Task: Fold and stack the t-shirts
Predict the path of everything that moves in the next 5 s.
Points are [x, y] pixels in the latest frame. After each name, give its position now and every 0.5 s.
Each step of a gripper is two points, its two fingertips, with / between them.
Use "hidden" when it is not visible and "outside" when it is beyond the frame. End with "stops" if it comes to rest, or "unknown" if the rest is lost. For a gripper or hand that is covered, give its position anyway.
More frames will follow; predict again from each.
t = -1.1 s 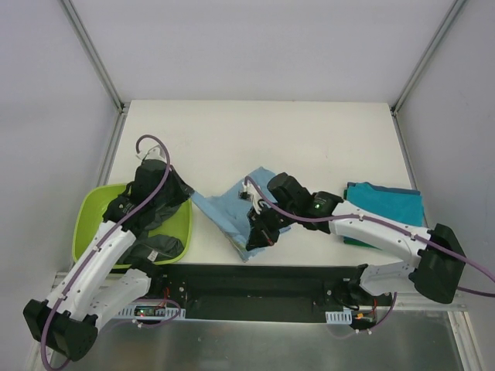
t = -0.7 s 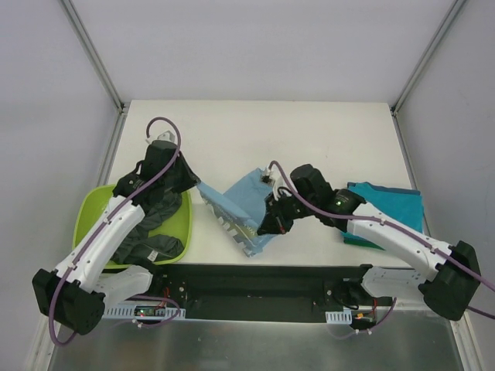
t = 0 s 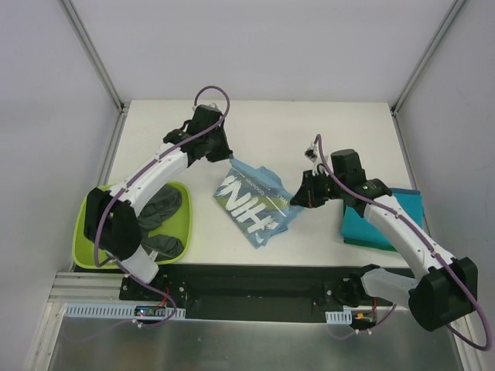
light blue printed t-shirt: [258, 202] [260, 202] [263, 202] [263, 202] [263, 202] [265, 202] [272, 205] stops
robot's left gripper: [230, 154]/[230, 154] [246, 156]/[247, 156] [246, 151]/[263, 148] [244, 151]/[267, 149] [266, 171]/[286, 169] [253, 170]/[274, 166] [237, 195]/[259, 189] [219, 177]/[244, 172] [198, 200]/[223, 194] stops
robot's right gripper: [292, 202]/[292, 202] [298, 201]/[298, 201] [299, 205]/[318, 207] [280, 195]/[299, 195] [271, 205]/[289, 205] [276, 199]/[295, 201] [288, 178]/[310, 179] [305, 177]/[329, 178] [291, 201]/[315, 206] [282, 198]/[304, 202] [285, 202]/[290, 203]

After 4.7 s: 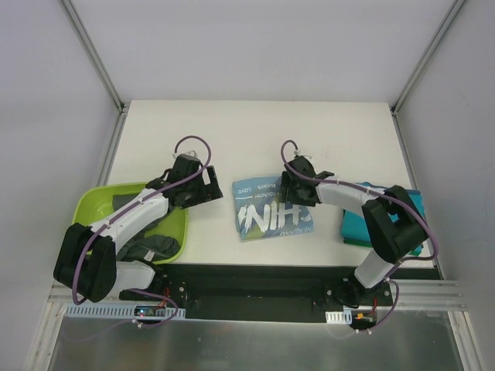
light blue printed t-shirt: [272, 206] [270, 208] [307, 216] [329, 210] [350, 203] [362, 200] [369, 199] [373, 201] [376, 209] [380, 215] [381, 217]
robot's right gripper: [282, 201]/[301, 203] [288, 203]/[288, 203] [325, 203]/[326, 203] [352, 194]/[353, 194] [359, 184]/[360, 184] [377, 182]/[378, 182] [390, 186]/[391, 186] [394, 187]/[396, 187] [404, 200]/[405, 200] [398, 197]/[429, 207] [362, 169]/[390, 178]

